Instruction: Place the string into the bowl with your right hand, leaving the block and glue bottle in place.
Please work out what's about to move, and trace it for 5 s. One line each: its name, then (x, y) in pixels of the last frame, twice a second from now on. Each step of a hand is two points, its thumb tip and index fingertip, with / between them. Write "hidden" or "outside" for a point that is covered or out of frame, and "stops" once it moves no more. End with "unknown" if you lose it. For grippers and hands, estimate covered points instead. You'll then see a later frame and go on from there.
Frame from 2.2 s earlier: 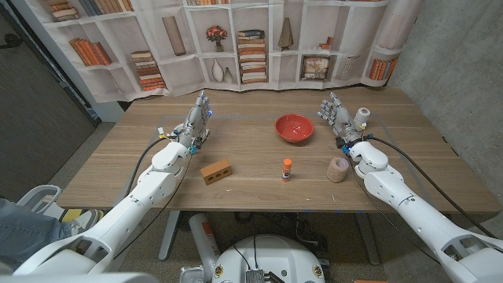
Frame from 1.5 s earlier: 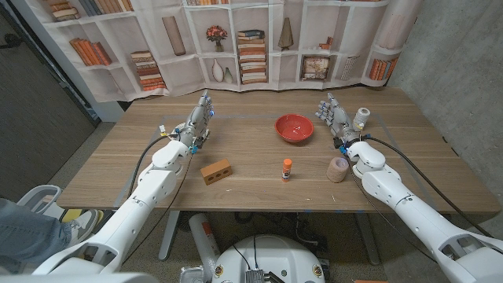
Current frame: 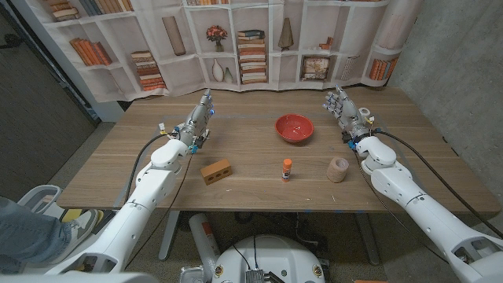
right robot hand: (337, 86)/(328, 94) (341, 83)/(332, 91) (343, 82)/(334, 89) (348, 81)/(339, 87) (354, 80)/(345, 86) (360, 78)/(351, 84) (364, 76)/(355, 82) (367, 73)/(359, 80) (367, 72)/(362, 78) (368, 72)/(366, 78) (370, 74)/(371, 79)

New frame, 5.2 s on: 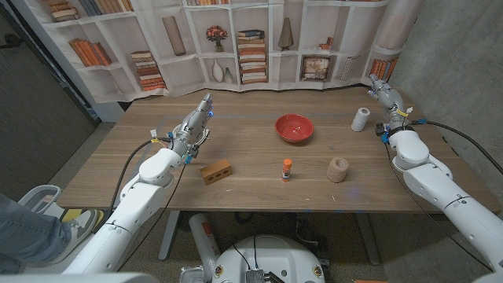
right robot hand: (371, 75)/(373, 79) (370, 77)/(375, 81) (367, 82)/(377, 83) (364, 87)/(378, 86) (362, 91)/(379, 87) (361, 95)/(381, 89) (360, 98)/(381, 92) (358, 100)/(379, 94) (355, 103)/(376, 96) (353, 106)/(374, 98) (351, 109)/(371, 101)

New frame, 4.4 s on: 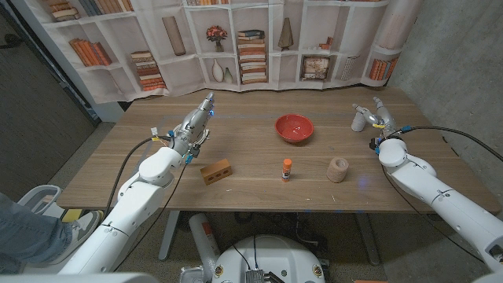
white spool of string: (361, 119) (361, 119) (361, 119) (361, 119) (360, 119) (359, 119) (357, 119) (356, 118) (355, 116) (353, 113) (350, 111)
right robot hand: (353, 105)/(374, 97) (352, 108)/(371, 100) (350, 111)/(369, 103) (349, 113)/(367, 105) (351, 115)/(367, 108) (354, 117)/(367, 110) (353, 115)/(365, 111) (353, 113)/(364, 110) (352, 111)/(363, 107) (349, 108)/(361, 105) (346, 105)/(359, 103)

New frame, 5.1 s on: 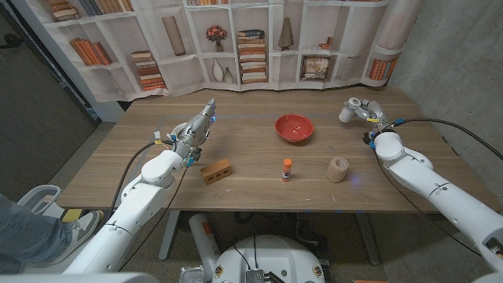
white spool of string: (349, 110) (345, 107) (342, 105) (336, 104) (330, 102) (324, 101) (317, 101) (310, 101) (306, 102) (302, 103) (298, 104)
right robot hand: (346, 104)/(358, 102) (342, 101)/(355, 99) (338, 99)/(351, 96) (333, 97)/(346, 94) (328, 96)/(340, 92) (322, 95)/(334, 91) (315, 95)/(328, 89) (309, 94)/(321, 89) (304, 96)/(316, 90) (299, 97)/(311, 91) (295, 99)/(307, 93)

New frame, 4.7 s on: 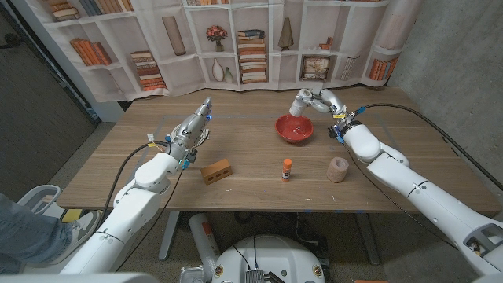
white spool of string: (300, 103) (297, 105) (294, 107) (292, 110) (289, 113) (289, 116) (289, 118) (289, 120) (291, 122) stops
right robot hand: (297, 97)/(310, 92) (294, 100)/(306, 94) (290, 103)/(302, 96) (287, 106)/(299, 98) (284, 109)/(296, 101) (284, 113)/(295, 103) (285, 116)/(294, 106) (285, 119)/(294, 108) stops

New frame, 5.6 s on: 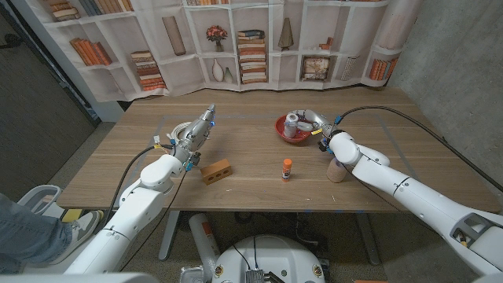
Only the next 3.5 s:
right robot hand: (286, 123)/(292, 112) (285, 122)/(291, 111) (284, 120)/(289, 110) (283, 118)/(288, 108) (283, 116)/(287, 105) (284, 113)/(287, 102) (284, 109)/(286, 99) (284, 105)/(286, 97)

